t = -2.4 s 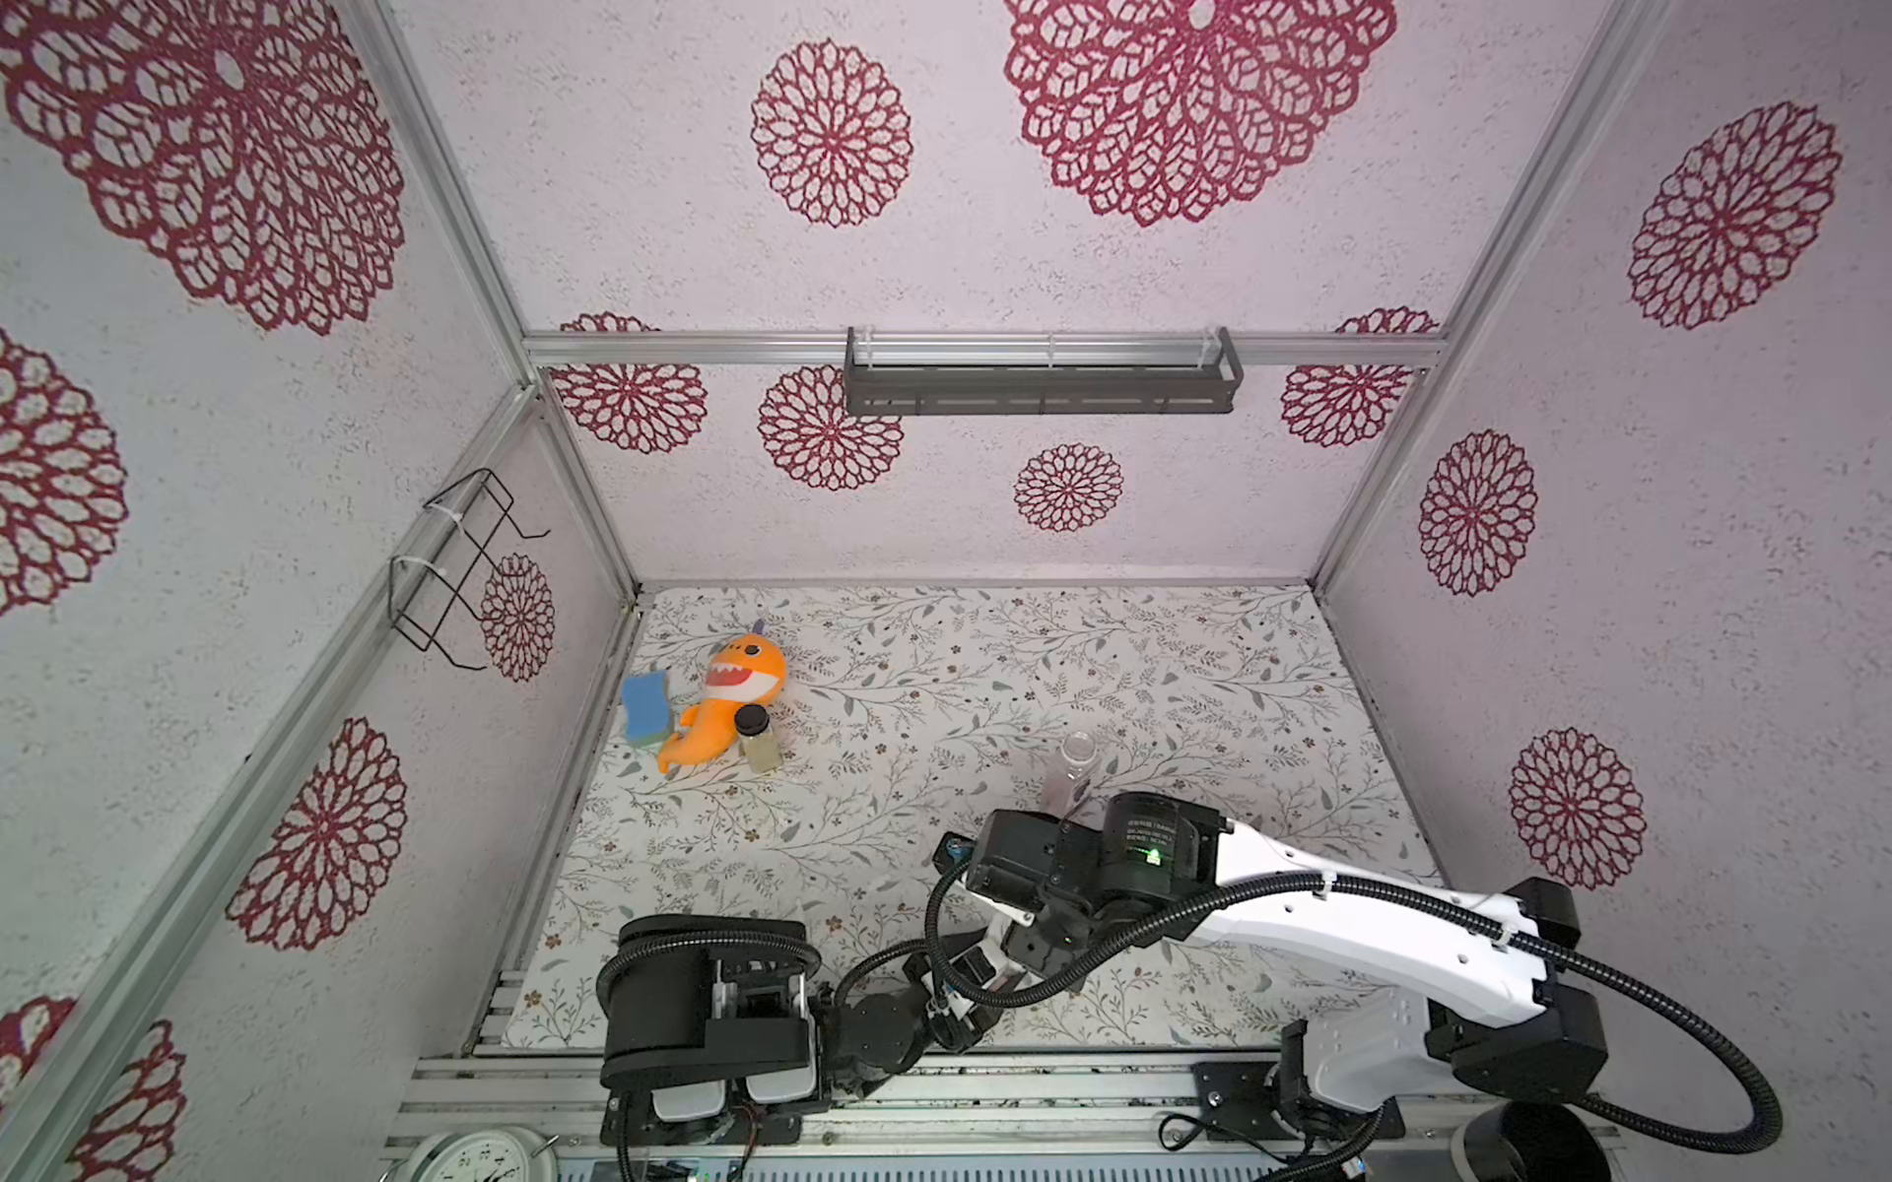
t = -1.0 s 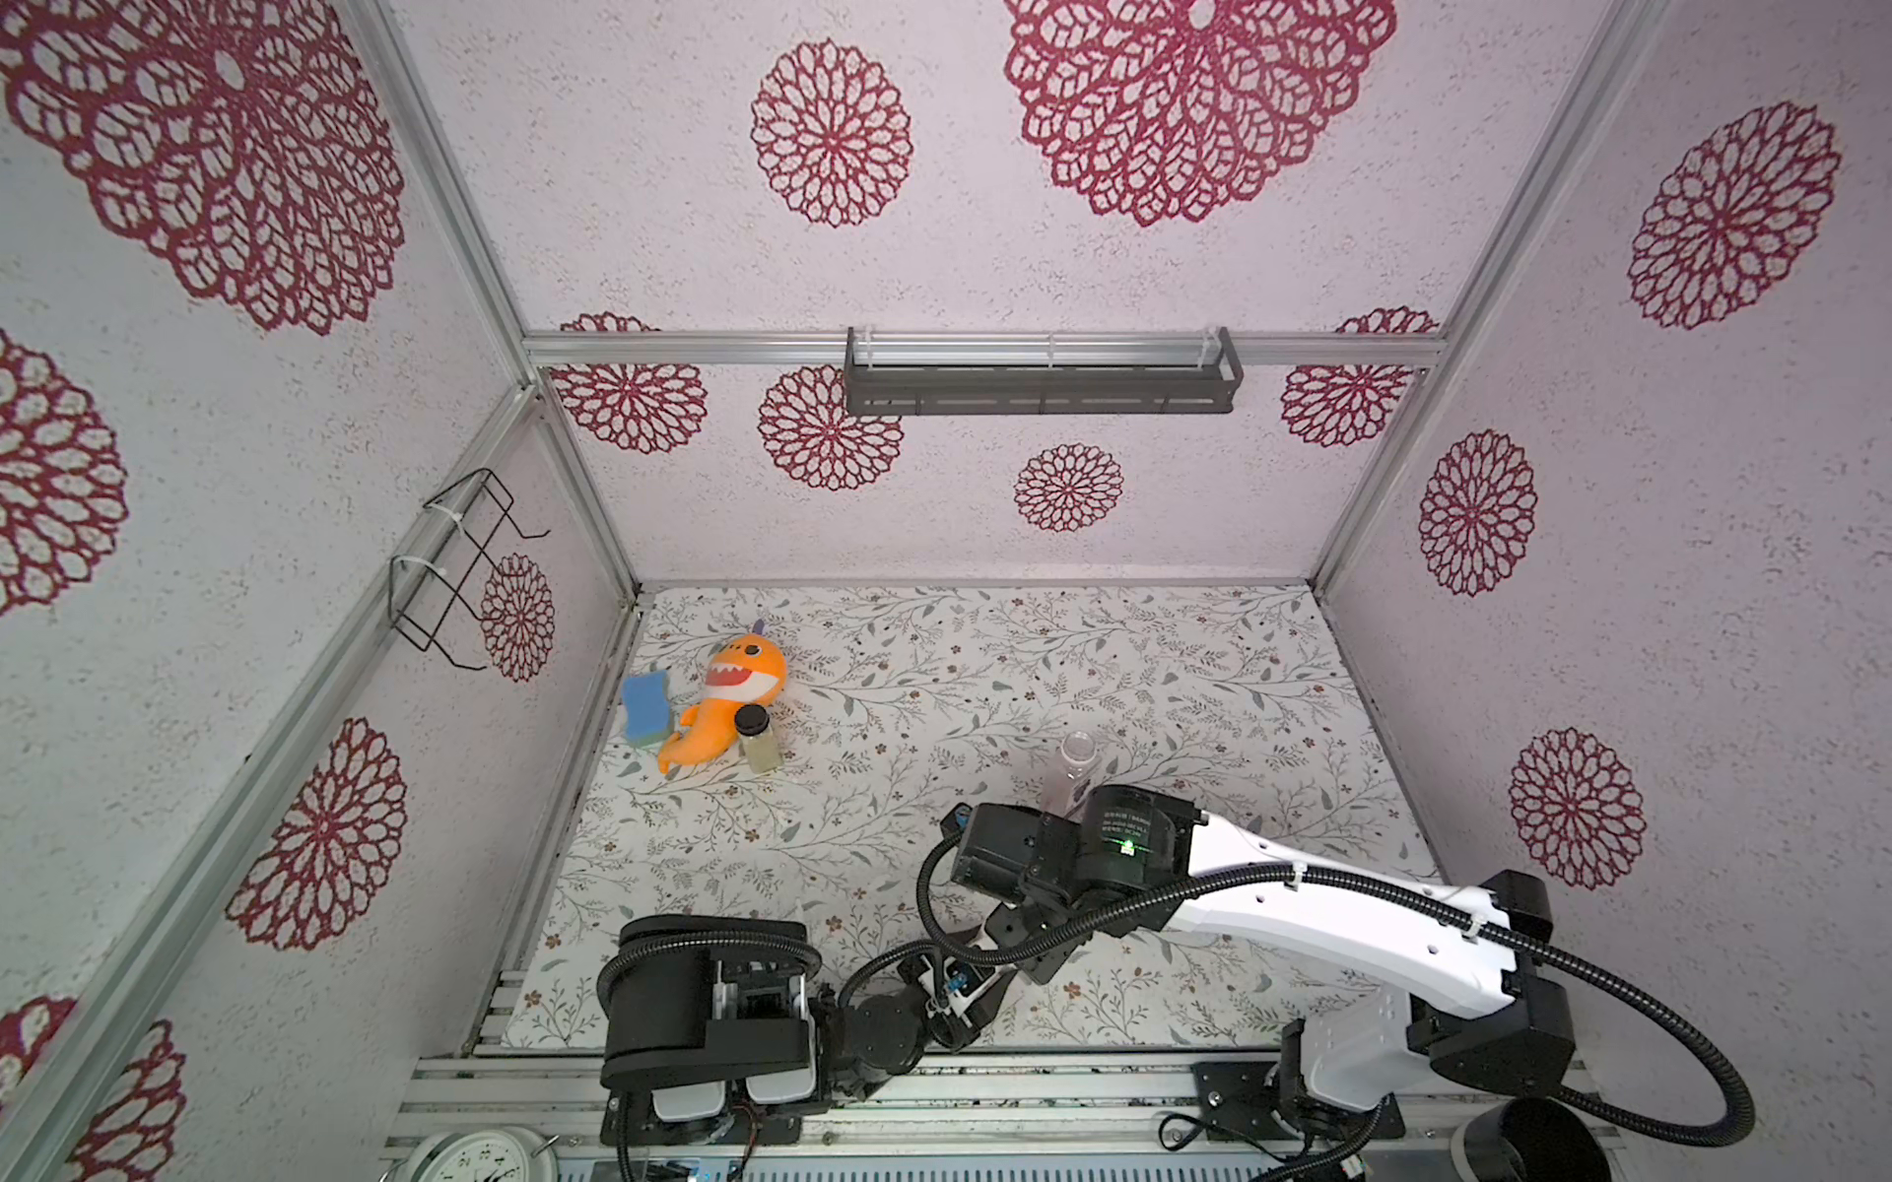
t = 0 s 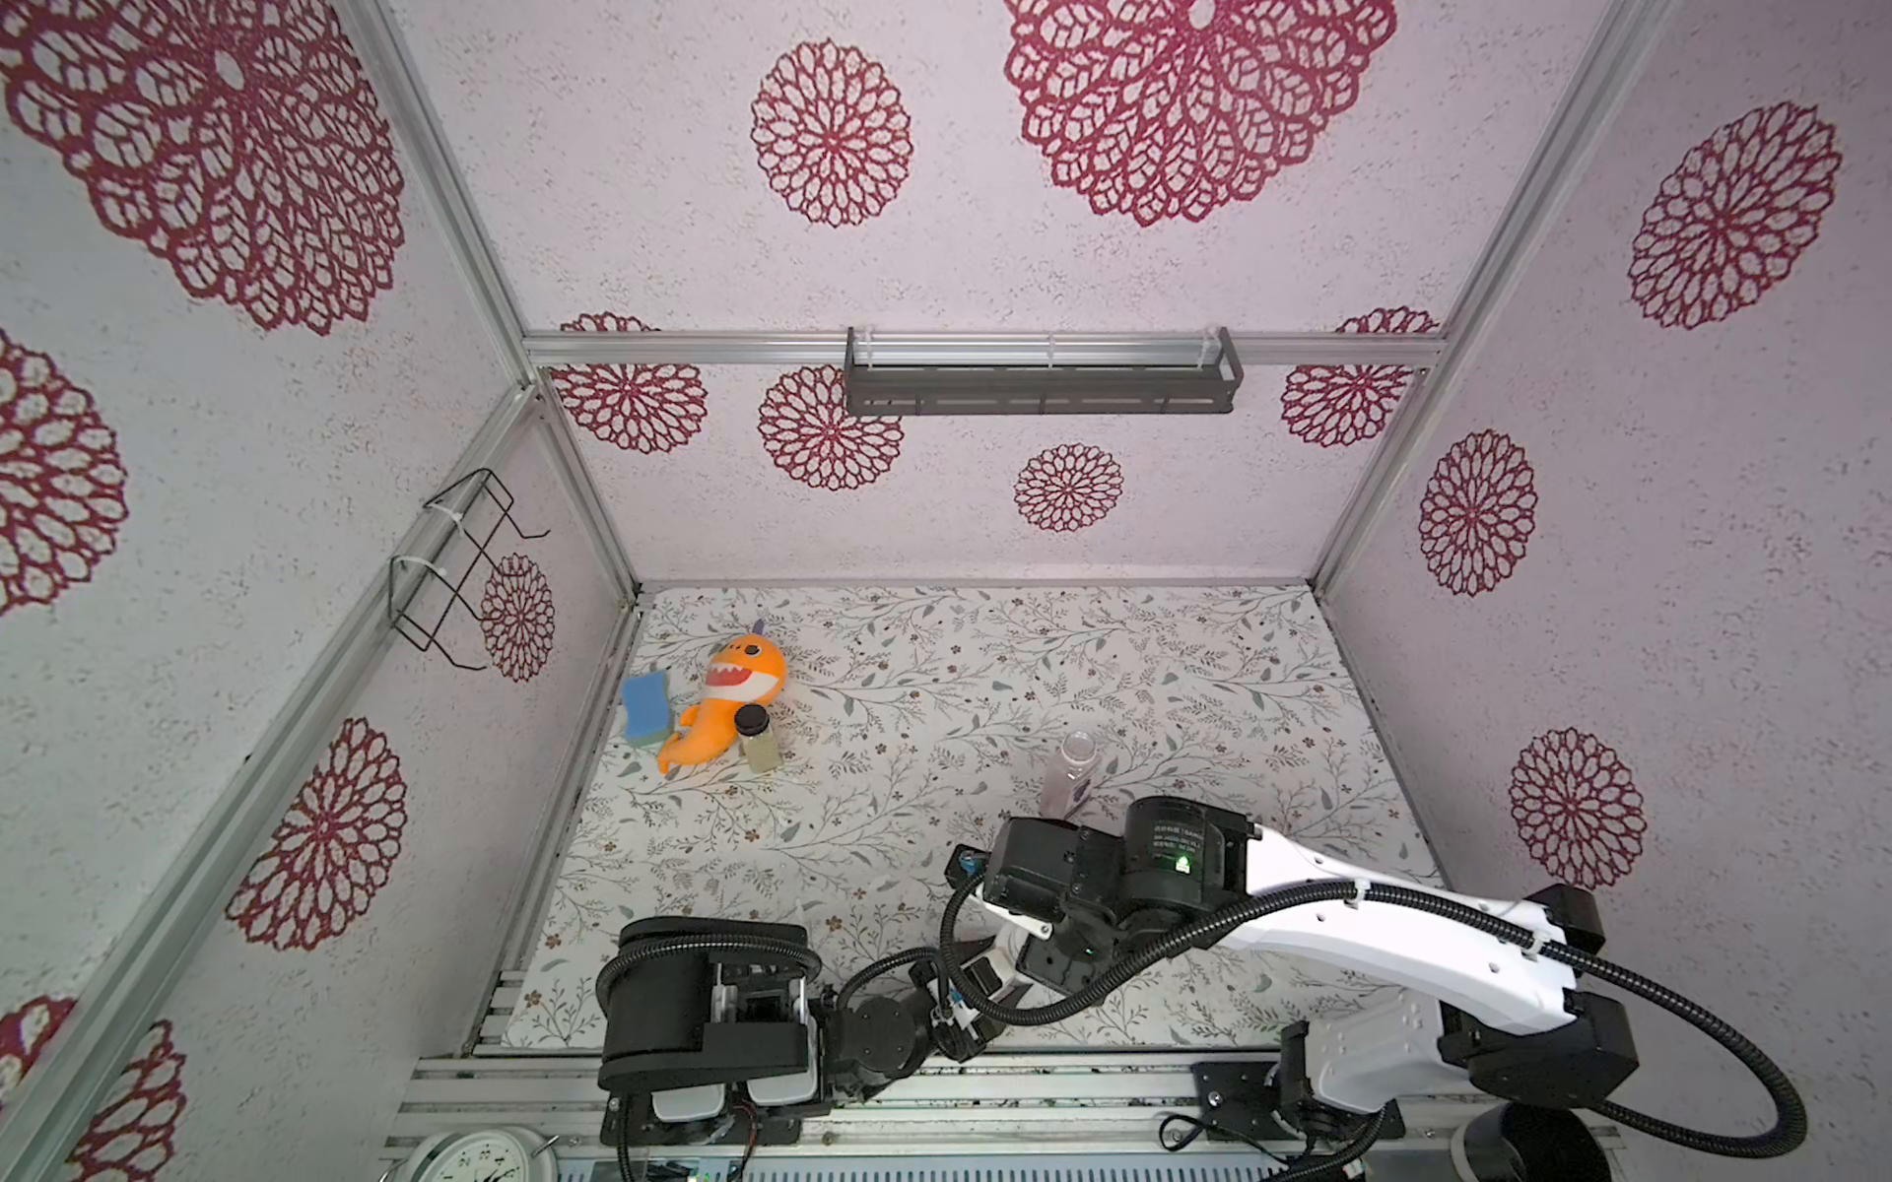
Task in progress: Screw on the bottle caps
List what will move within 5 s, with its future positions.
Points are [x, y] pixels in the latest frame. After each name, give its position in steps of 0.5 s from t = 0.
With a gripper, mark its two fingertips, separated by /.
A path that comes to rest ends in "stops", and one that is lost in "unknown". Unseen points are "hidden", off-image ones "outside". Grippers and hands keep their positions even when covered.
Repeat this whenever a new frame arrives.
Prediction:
robot's left gripper: [1004, 938]/[1030, 980] [1006, 941]/[1031, 984] [1002, 942]/[1027, 984] [993, 938]/[1019, 978] [997, 935]/[1024, 976] [1008, 938]/[1032, 988] [992, 976]/[1010, 1026] stops
robot's right gripper: [1040, 970]/[1060, 917] [1038, 966]/[1051, 921] [1035, 965]/[1047, 925] [1020, 958]/[1039, 926] [1013, 943]/[1049, 899] [1037, 946]/[1053, 890] [1040, 989]/[1044, 929] [1050, 1009]/[1051, 949] [1032, 1005]/[1033, 945] stops

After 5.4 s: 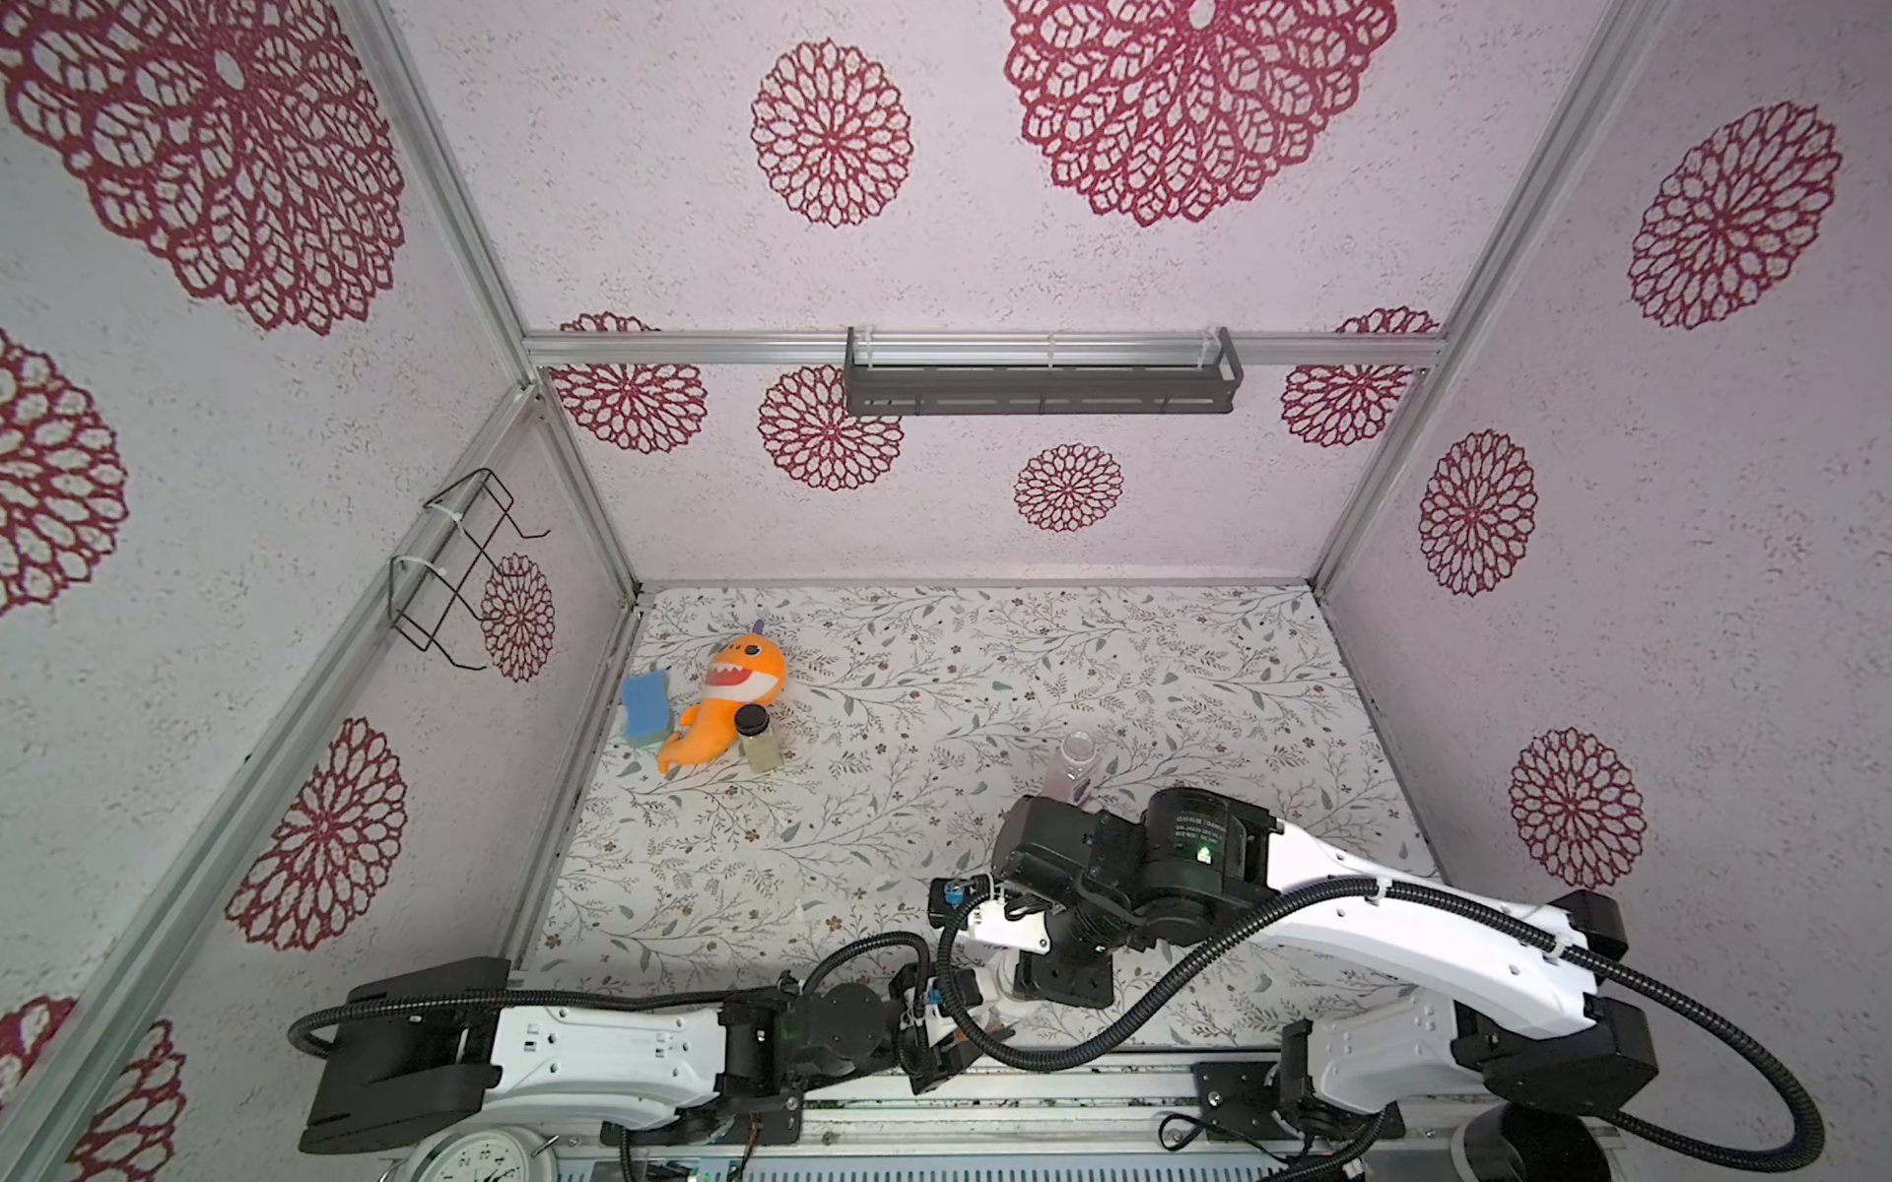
robot's left gripper: [996, 983]/[1011, 1033] [988, 979]/[1004, 1027] [972, 970]/[990, 1017] stops
robot's right gripper: [1020, 993]/[1023, 943] [1012, 985]/[1017, 942] [985, 969]/[999, 932] [989, 969]/[1013, 917] [1016, 913]/[1044, 872] [1002, 930]/[1027, 890] [1011, 935]/[1032, 893] [1013, 987]/[1020, 928] [1007, 982]/[1012, 926] [1003, 981]/[1006, 935] [988, 977]/[996, 937]

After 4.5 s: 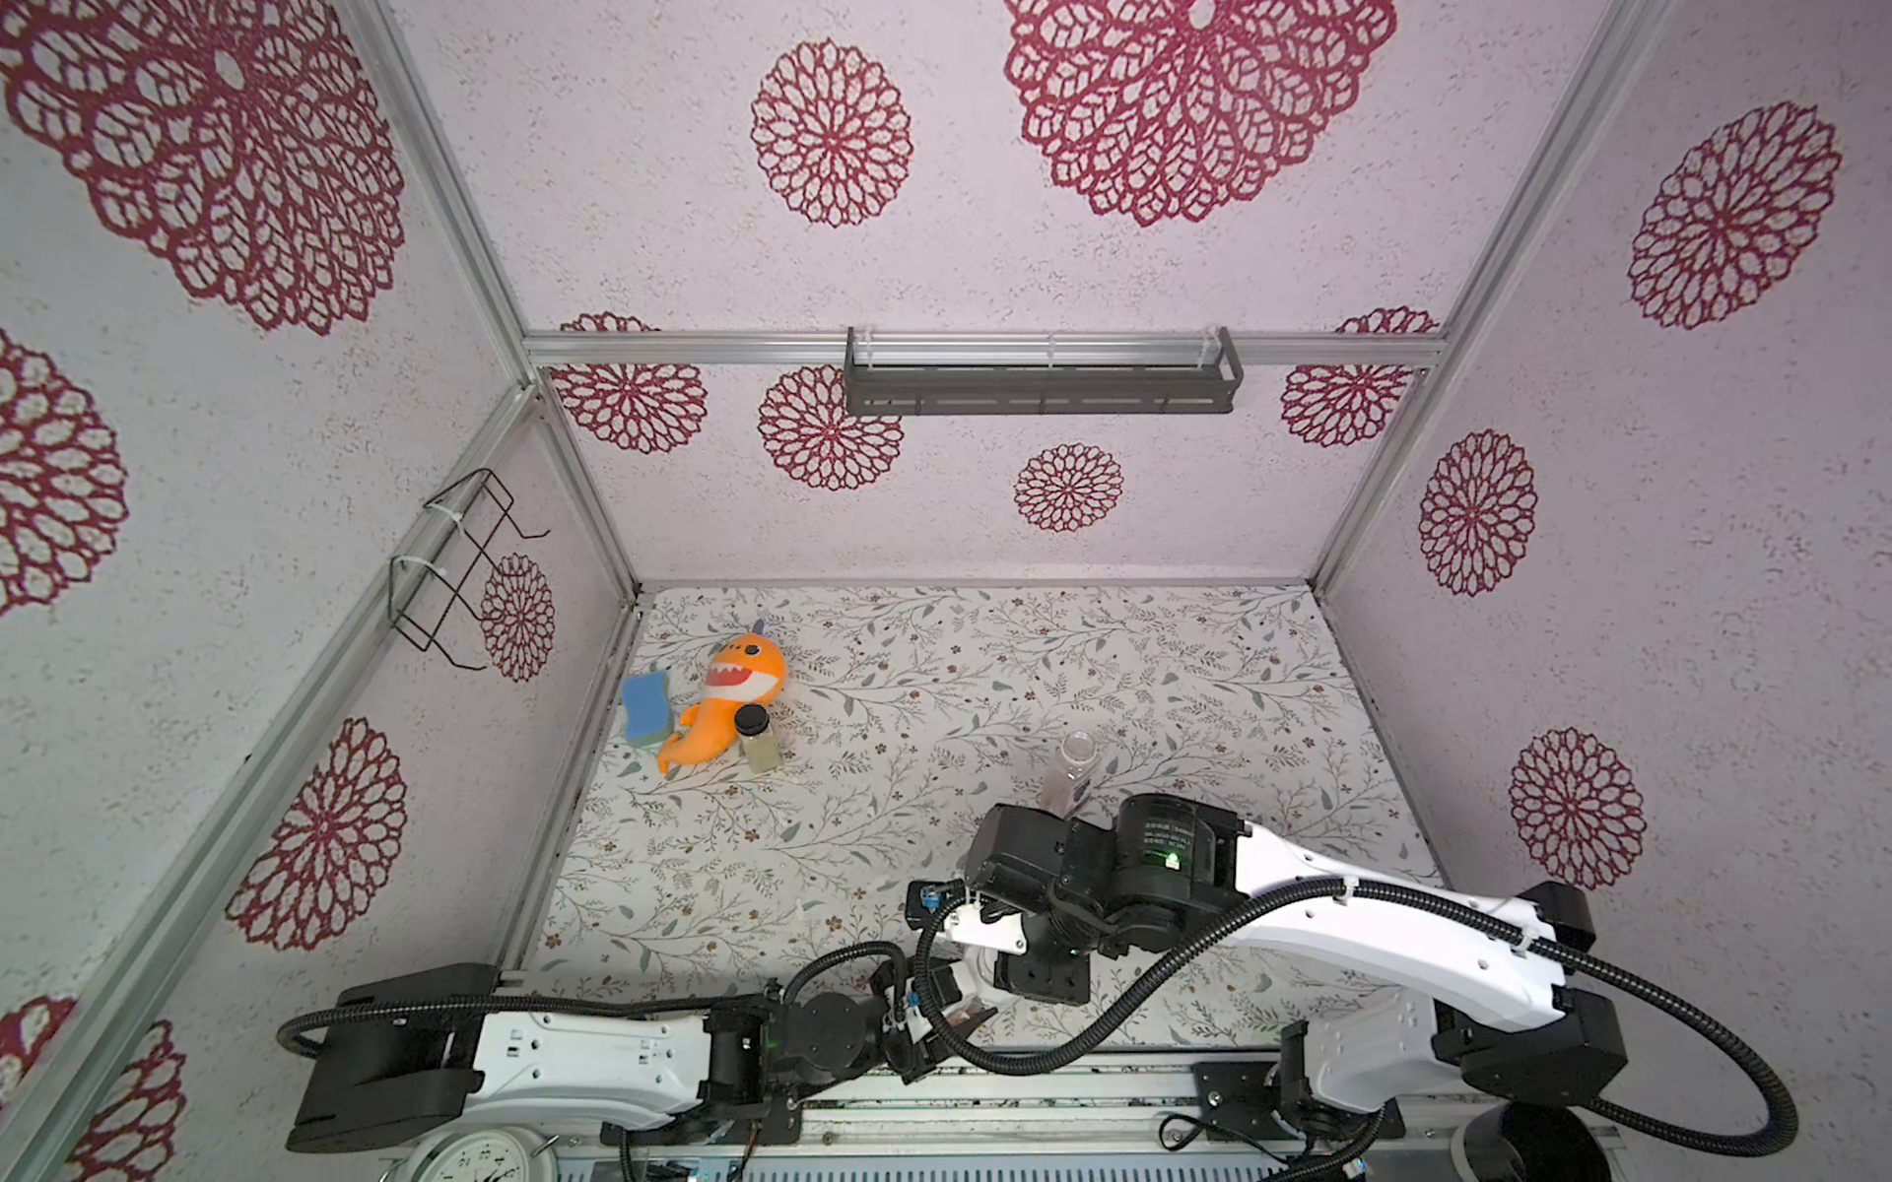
robot's left gripper: [975, 965]/[994, 1010] [967, 964]/[986, 1008] [957, 953]/[978, 994] [959, 955]/[979, 994] [961, 956]/[978, 989] [972, 961]/[988, 997] [983, 981]/[996, 1019] [992, 996]/[1004, 1036] stops
robot's right gripper: [1003, 982]/[1006, 933] [991, 977]/[999, 937] [968, 963]/[990, 932] [972, 968]/[993, 936] [966, 979]/[989, 938] [976, 986]/[997, 934] [1013, 1010]/[1023, 953] [1015, 1025]/[1018, 970] [1017, 1023]/[1019, 978] [1017, 1026]/[1018, 979] [1006, 1013]/[1011, 972]

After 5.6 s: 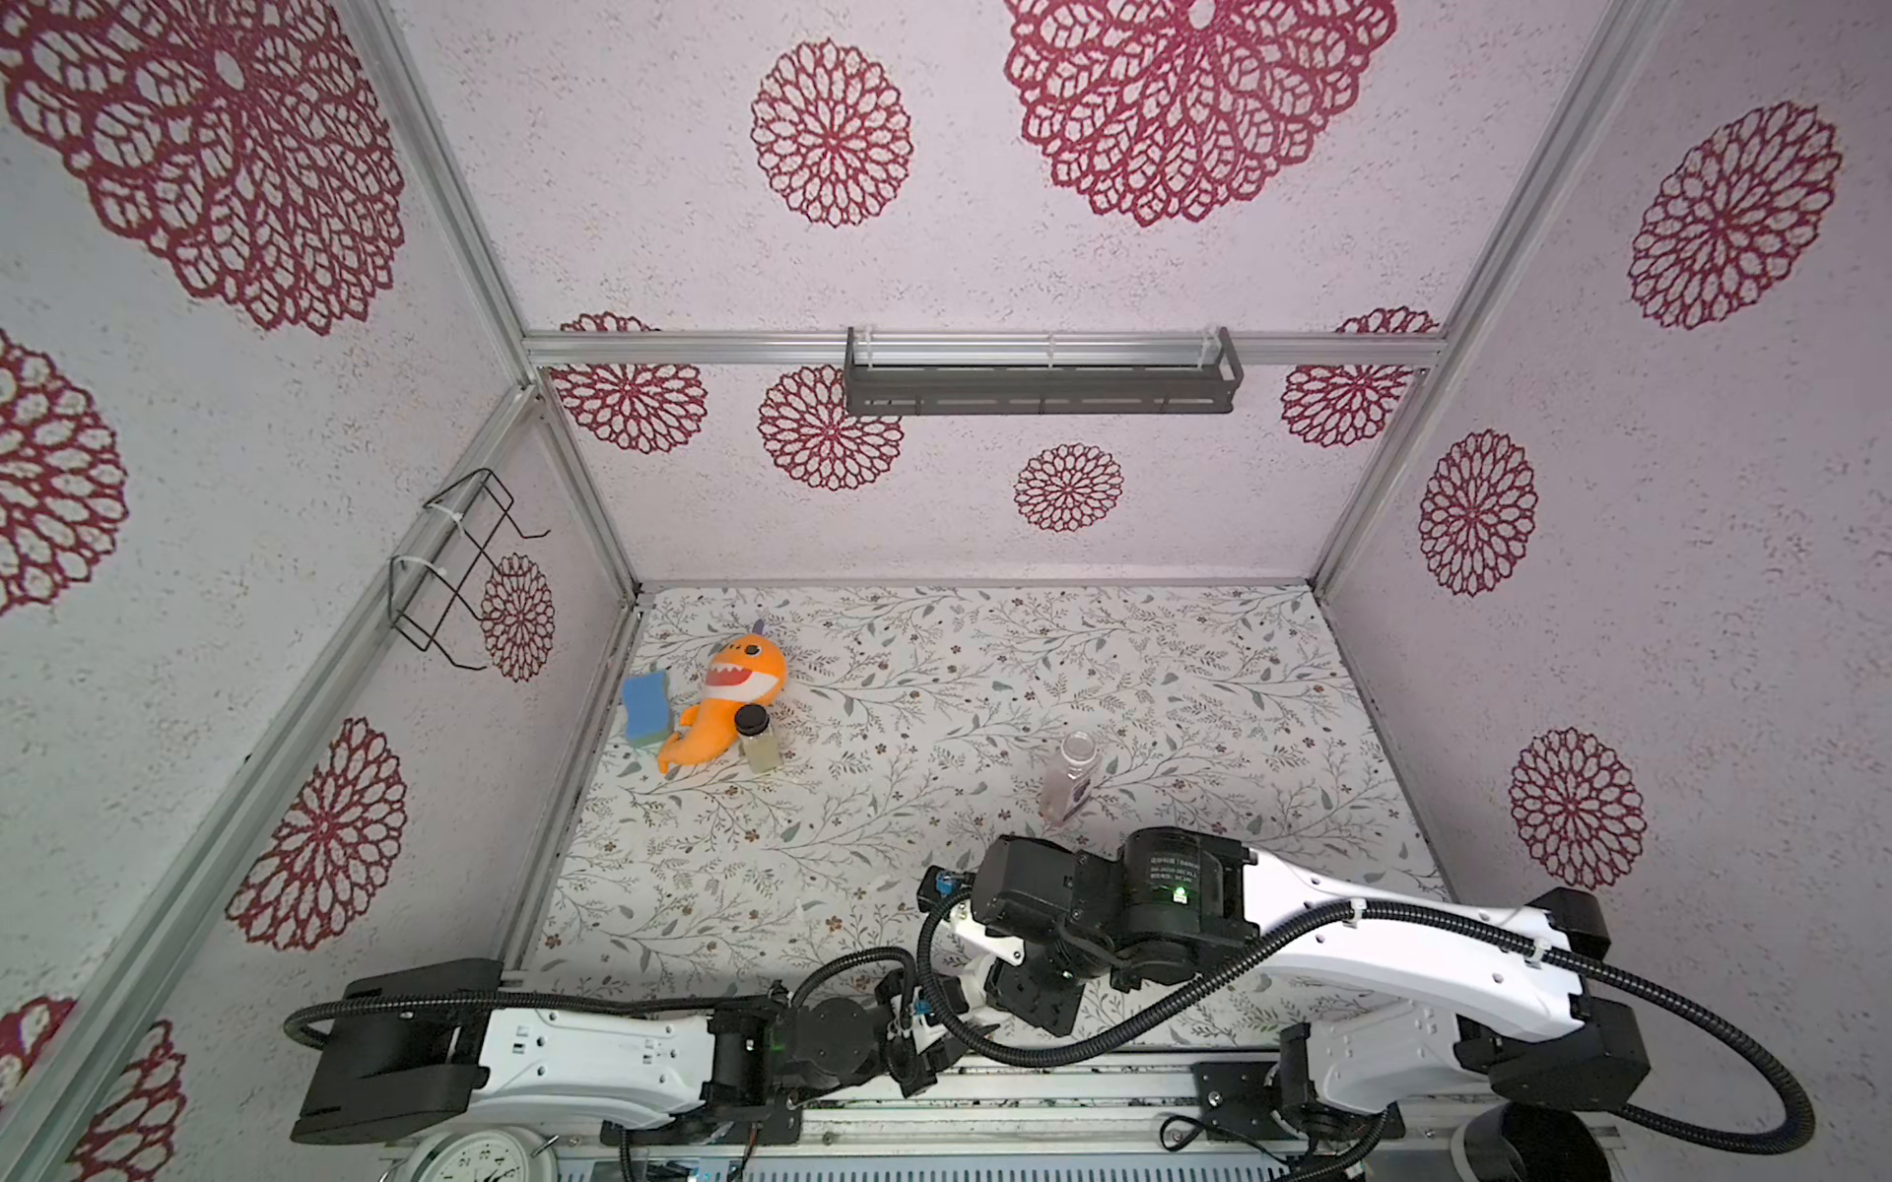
robot's right gripper: [994, 995]/[1008, 959] [991, 1002]/[1008, 948] [999, 981]/[1015, 935] [1008, 982]/[1023, 940] [1003, 989]/[1018, 947] [1012, 1003]/[1023, 950] [1016, 1022]/[1016, 974] [1016, 1034]/[1014, 983] [1012, 1022]/[1011, 980] [994, 1003]/[1005, 965] [992, 994]/[1006, 958]

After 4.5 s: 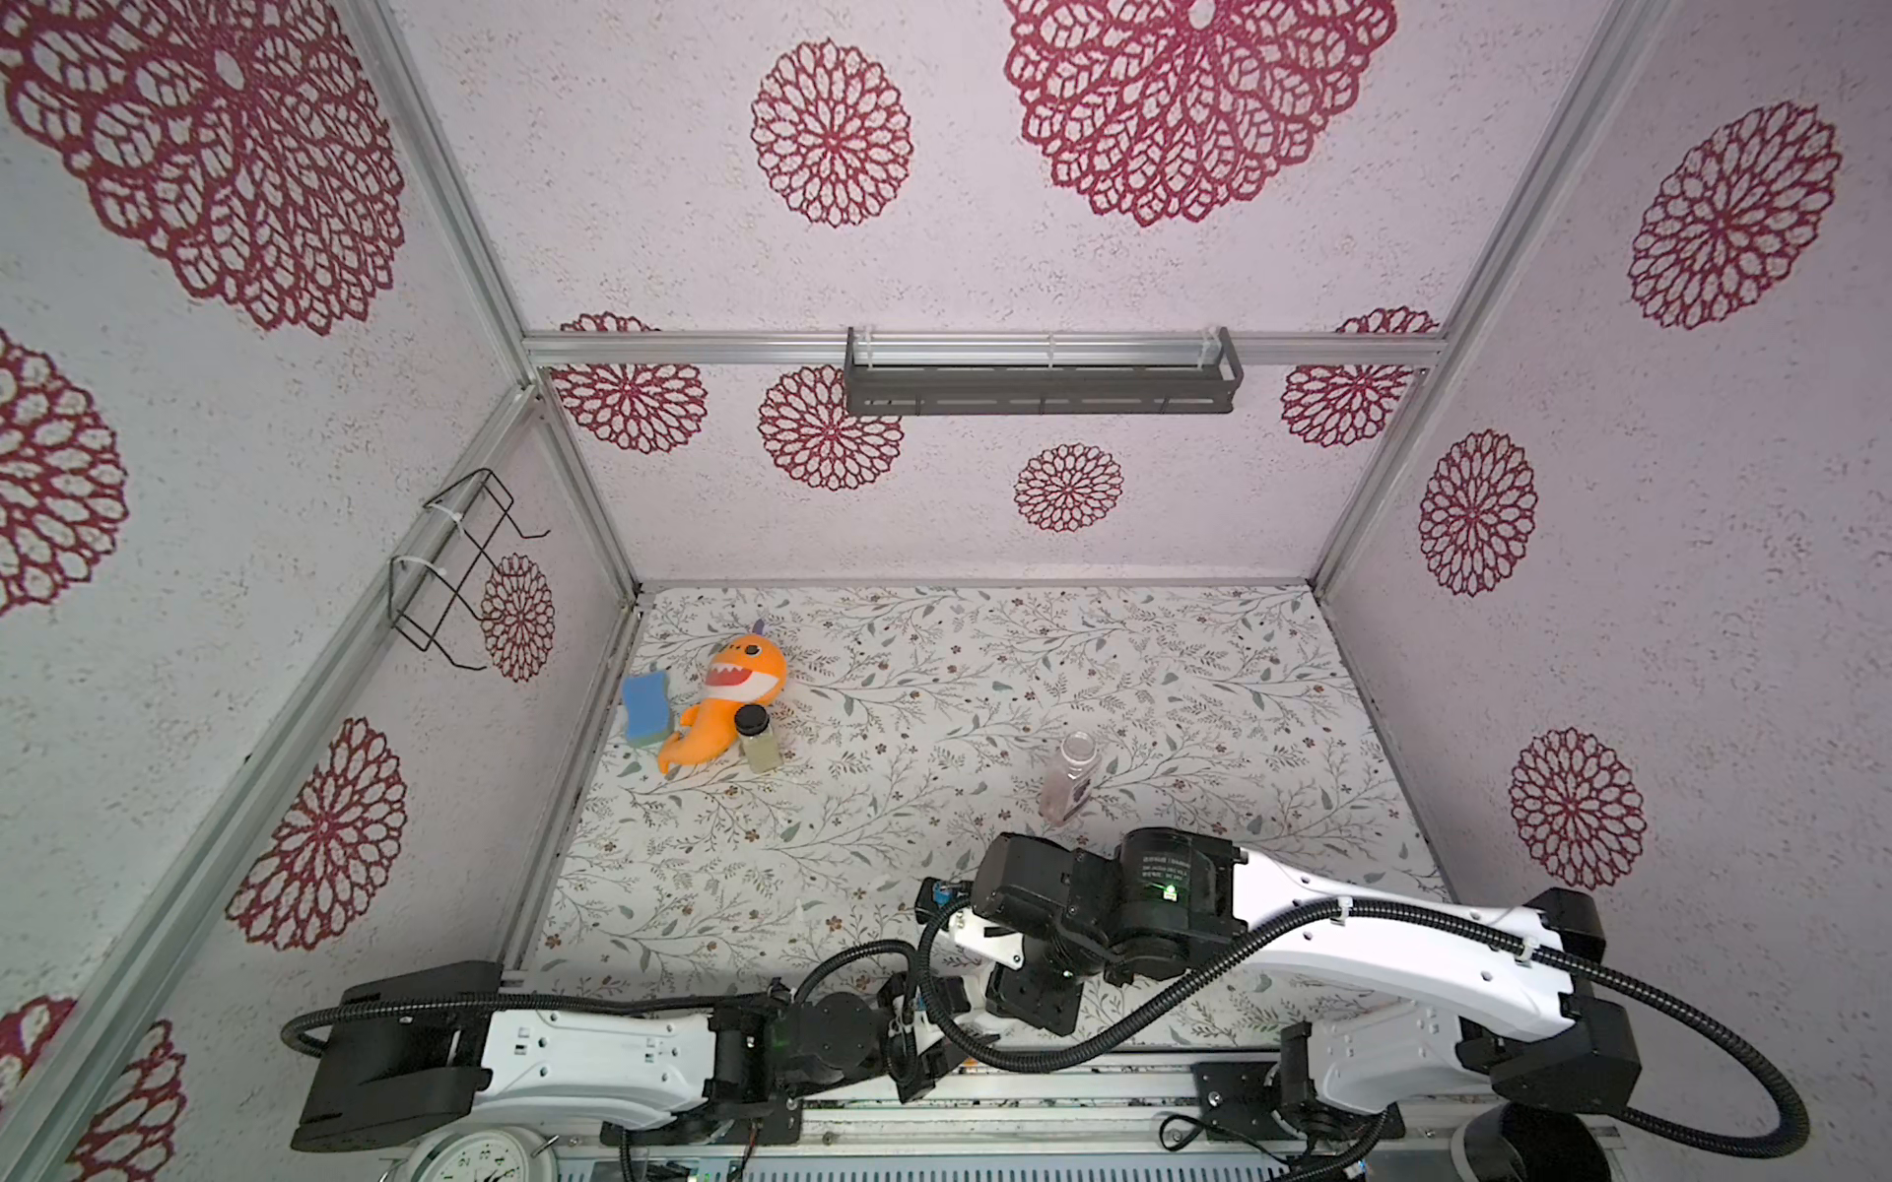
clear bottle with orange label: [961, 1022] [964, 1019] [967, 1014] [972, 1006] [982, 1000] [987, 999] [985, 1001] [987, 999] [987, 999] [990, 996] [969, 892]
robot's left gripper: [986, 999]/[997, 1039] [984, 990]/[999, 1036] [981, 978]/[1001, 1035] [984, 968]/[1006, 1020] [990, 967]/[1009, 1011] [993, 970]/[1010, 1011] [990, 974]/[1006, 1013] [992, 969]/[1009, 1008] [991, 969]/[1009, 1008] [984, 951]/[1014, 1015] [944, 894]/[1000, 974]
robot's right gripper: [994, 1002]/[1006, 964] [992, 994]/[1006, 957] [991, 990]/[1006, 954] [993, 988]/[1007, 952] [997, 992]/[1014, 947] [998, 984]/[1010, 944] [997, 988]/[1008, 948] [1004, 999]/[1018, 949] [1005, 993]/[1016, 953] [1000, 984]/[1012, 946] [985, 882]/[1002, 852]

